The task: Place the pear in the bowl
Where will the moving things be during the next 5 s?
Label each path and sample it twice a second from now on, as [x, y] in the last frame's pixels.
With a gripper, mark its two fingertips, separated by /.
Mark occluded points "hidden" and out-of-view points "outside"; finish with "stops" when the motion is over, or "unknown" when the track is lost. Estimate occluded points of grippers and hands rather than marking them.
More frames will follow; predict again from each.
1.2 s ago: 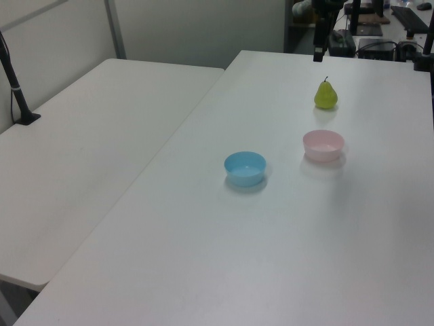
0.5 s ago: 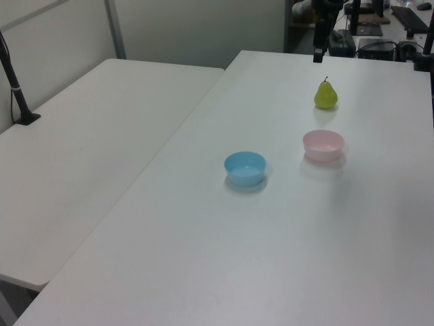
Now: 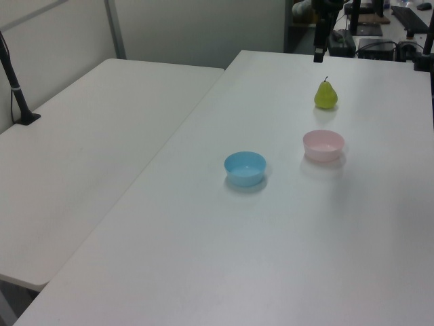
green pear: [325, 96] [325, 96] [325, 96] [325, 96] [325, 96] [325, 97] [326, 87] [326, 67] [326, 69] [324, 100] [318, 127]
gripper: [322, 52]/[318, 62] [328, 37]/[334, 48] [337, 38]/[337, 51] [334, 57]/[332, 71] [326, 78]/[322, 90] [325, 90]/[322, 102] [325, 87]/[323, 96] [324, 60]/[322, 68] [325, 62]/[324, 70] [321, 101]/[321, 112] [315, 125]/[315, 137]

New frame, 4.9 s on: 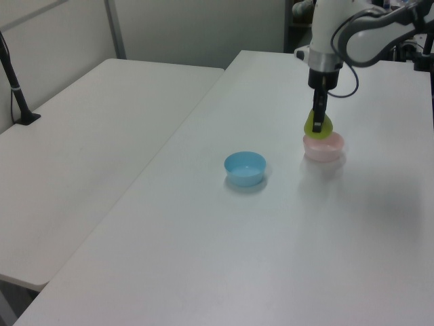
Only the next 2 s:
green pear: [318, 124] [317, 138] stops
gripper: [316, 121]/[316, 132] [316, 133]/[317, 145] [320, 124]/[319, 140] [325, 80]/[323, 96] [325, 49]/[318, 61]

